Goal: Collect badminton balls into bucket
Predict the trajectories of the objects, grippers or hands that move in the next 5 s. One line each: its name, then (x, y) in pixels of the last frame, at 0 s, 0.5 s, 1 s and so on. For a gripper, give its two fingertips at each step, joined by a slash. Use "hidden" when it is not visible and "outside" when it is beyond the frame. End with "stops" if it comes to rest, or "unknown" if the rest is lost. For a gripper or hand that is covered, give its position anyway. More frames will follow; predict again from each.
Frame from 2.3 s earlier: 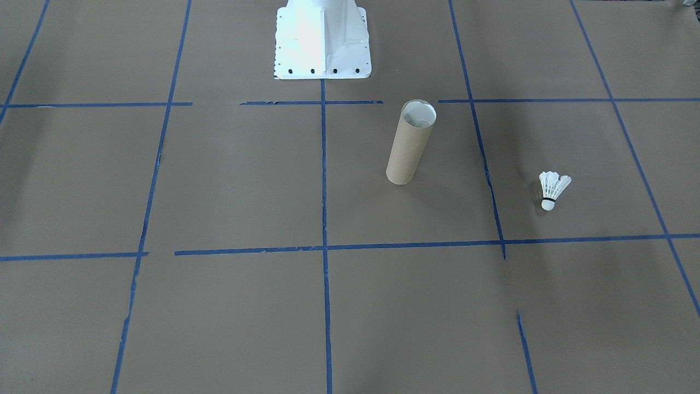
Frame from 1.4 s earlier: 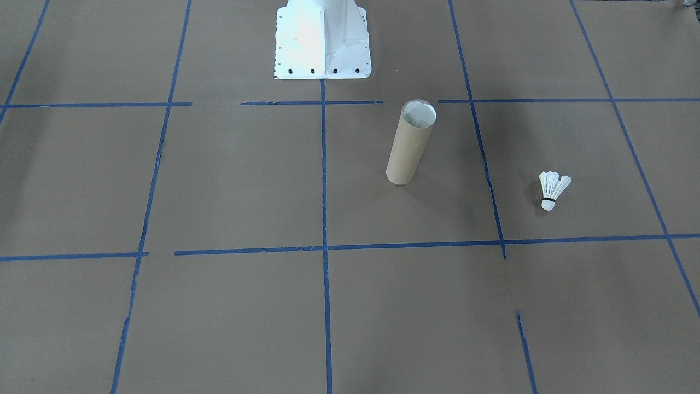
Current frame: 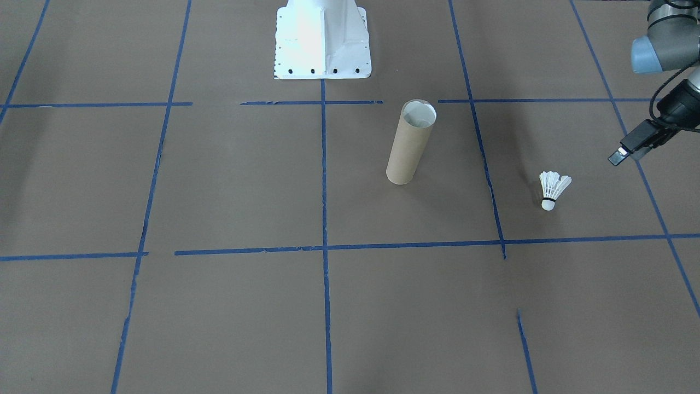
white feather shuttlecock: (552, 189) (552, 189) (552, 189) (552, 189) (552, 189) (550, 183) (547, 176) (549, 166) (556, 155) (531, 132) (500, 108)
black two-finger gripper: (615, 164)/(611, 159) (586, 166)/(584, 160) (560, 170)/(559, 163) (558, 181)/(557, 174) (557, 192)/(555, 184) (554, 185)/(552, 178) (551, 177)/(549, 170) (551, 168)/(550, 161) (556, 156)/(554, 150) (526, 131)/(528, 124) (489, 104)/(495, 95)

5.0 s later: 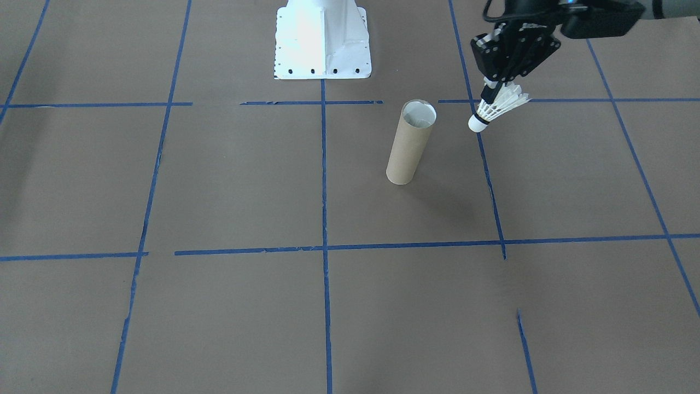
white feather shuttlecock: (498, 106) (460, 88) (446, 81) (436, 87) (426, 101) (418, 114) stops
black two-finger gripper: (487, 102)/(493, 93) (445, 88)/(455, 78) (430, 82)/(439, 73) (418, 84)/(434, 75) (407, 90)/(435, 82) (397, 97)/(438, 88) (394, 99)/(449, 89) (453, 138)/(511, 138) (506, 173)/(565, 182) outside outside

